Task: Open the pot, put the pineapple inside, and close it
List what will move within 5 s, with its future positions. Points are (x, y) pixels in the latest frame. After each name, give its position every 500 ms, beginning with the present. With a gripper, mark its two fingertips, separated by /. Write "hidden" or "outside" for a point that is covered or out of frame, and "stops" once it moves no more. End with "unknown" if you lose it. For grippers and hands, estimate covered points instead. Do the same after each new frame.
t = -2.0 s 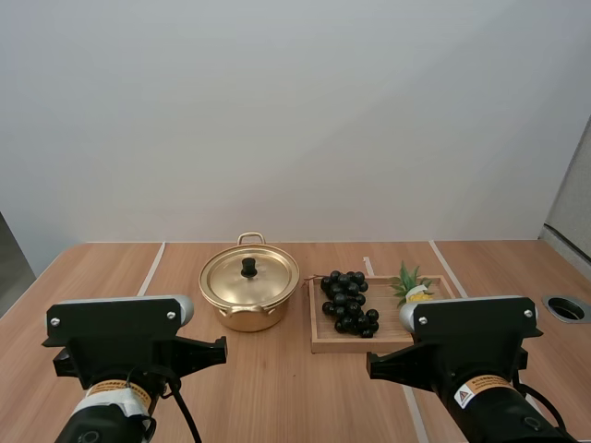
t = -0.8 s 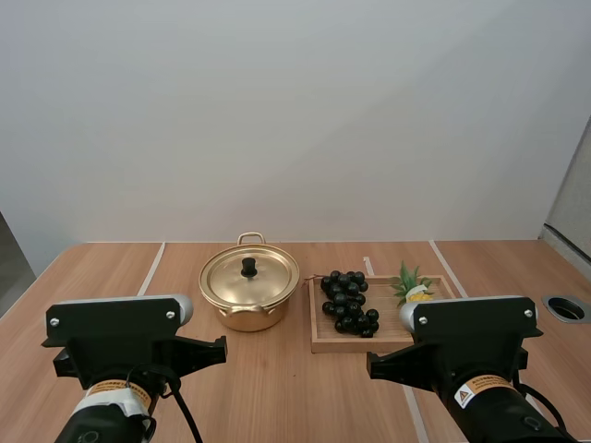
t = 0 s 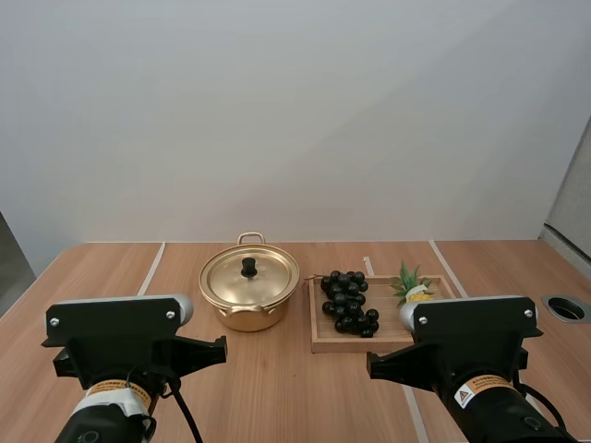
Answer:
robot's left gripper: (163, 313)/(163, 313) (163, 313)/(163, 313) (163, 313)/(163, 313) (149, 313)/(177, 313) (133, 314)/(193, 314) (133, 299)/(194, 302) (74, 168)/(160, 174) (30, 139)/(131, 142) (110, 109)/(183, 121) (195, 181)/(242, 202) (202, 182)/(242, 206)
robot's right gripper: (419, 327)/(419, 327) (419, 327)/(419, 327) (409, 326)/(409, 326) (399, 331)/(405, 331) (379, 336)/(433, 327) (383, 318)/(438, 311) (420, 216)/(490, 192) (434, 219)/(509, 198) (431, 195)/(500, 184) (409, 222)/(467, 214) (415, 231)/(471, 222)

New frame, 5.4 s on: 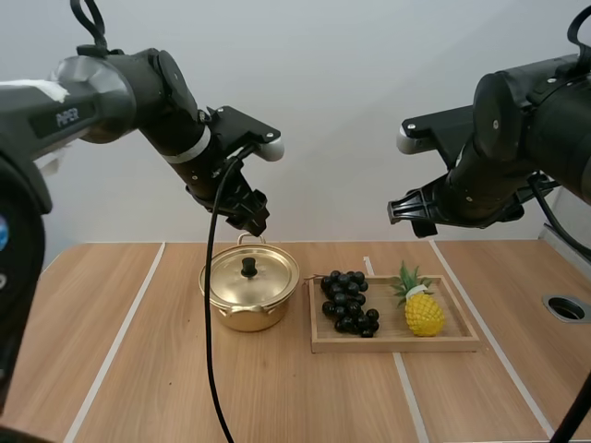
gold pot lid with black knob: (249, 275) (249, 275) (249, 275) (249, 275) (249, 275) (250, 276) (248, 151) (245, 27) hidden hidden hidden
robot's left gripper: (229, 207)/(260, 230) (239, 242)/(264, 263) (242, 244)/(265, 264) (242, 257)/(264, 276) (243, 260)/(261, 276) (247, 262)/(255, 269) (248, 223)/(256, 231) (239, 38)/(253, 49) outside outside outside
robot's right gripper: (418, 230)/(474, 220) (419, 230)/(475, 220) (419, 230)/(475, 220) (420, 230)/(476, 220) (421, 231)/(477, 221) (423, 233)/(479, 223) (424, 233)/(480, 222) (424, 233)/(481, 222) (424, 234)/(481, 222) (424, 234)/(480, 222) (438, 222)/(495, 210)

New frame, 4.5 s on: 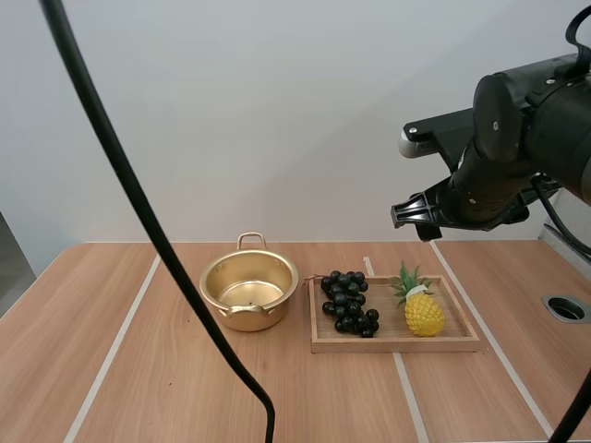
yellow toy pineapple: (419, 303) (419, 303) (419, 303) (419, 303) (419, 303) (419, 303) (420, 302) (422, 302) (429, 304) (423, 257) (392, 197)
robot's right gripper: (424, 234)/(480, 222) (438, 222)/(495, 210) (457, 209)/(514, 200) (424, 280)/(470, 267) (416, 278)/(462, 267) (408, 304)/(452, 295) (405, 321)/(448, 311) (402, 317)/(443, 307) (412, 320)/(449, 308) (412, 290)/(449, 279) (384, 202)/(421, 191)

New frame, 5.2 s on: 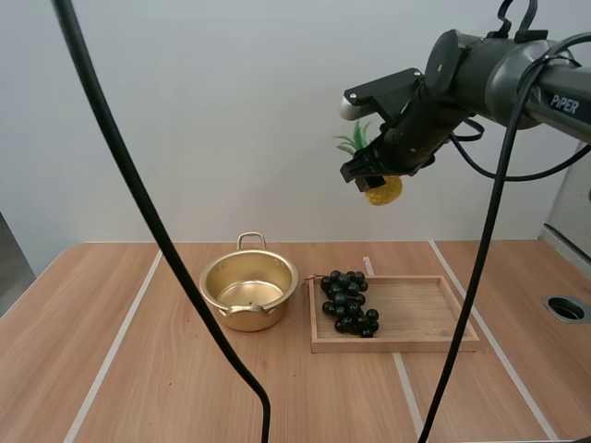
yellow toy pineapple: (372, 169) (316, 161) (265, 215) (252, 254) (259, 283) (259, 283) (254, 286) stops
robot's right gripper: (359, 185)/(393, 172) (306, 177)/(335, 163) (253, 232)/(276, 216) (254, 279)/(274, 262) (257, 299)/(277, 282) (258, 299)/(276, 282) (251, 306)/(272, 286) (242, 267)/(265, 247) (250, 187)/(279, 164) (343, 115)/(380, 91) (419, 37)/(472, 26)

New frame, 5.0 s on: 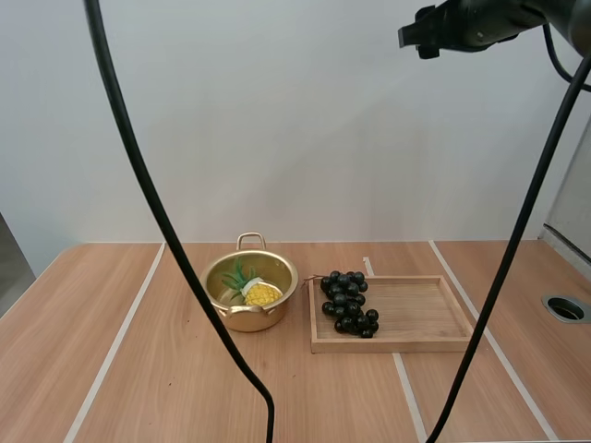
gold pot lid with black knob: hidden hidden hidden (229, 66) (241, 190) (251, 235) (251, 254) (248, 268) (246, 268) (248, 274) (248, 275)
robot's left gripper: outside outside outside (219, 30)/(236, 40) (233, 176)/(246, 184) (246, 220)/(257, 227) (246, 239)/(257, 244) (245, 252)/(255, 259) (242, 252)/(252, 259) (243, 262)/(254, 268) (244, 264)/(254, 270)
robot's right gripper: (419, 37)/(472, 26) outside outside outside outside outside stops

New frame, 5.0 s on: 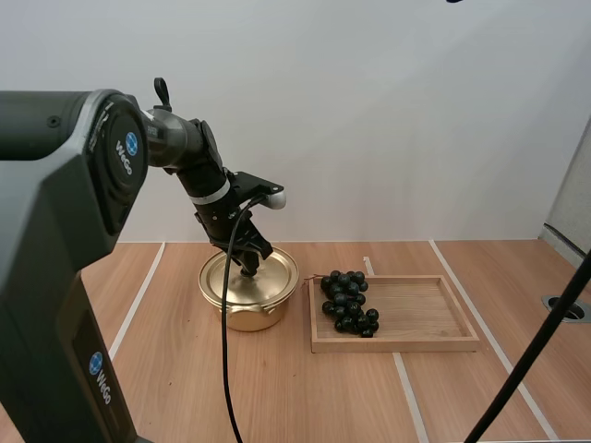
robot's left gripper: (244, 264)/(254, 270) (244, 264)/(254, 270) (232, 262)/(258, 280) (225, 180)/(253, 204) (183, 15)/(224, 57) outside outside outside (54, 21)/(158, 36) (114, 190)/(186, 195) (140, 264)/(202, 269)
robot's right gripper: outside outside outside outside outside outside outside (463, 53)/(535, 45) (448, 136)/(518, 124) (428, 193)/(491, 187) (416, 244)/(475, 235)

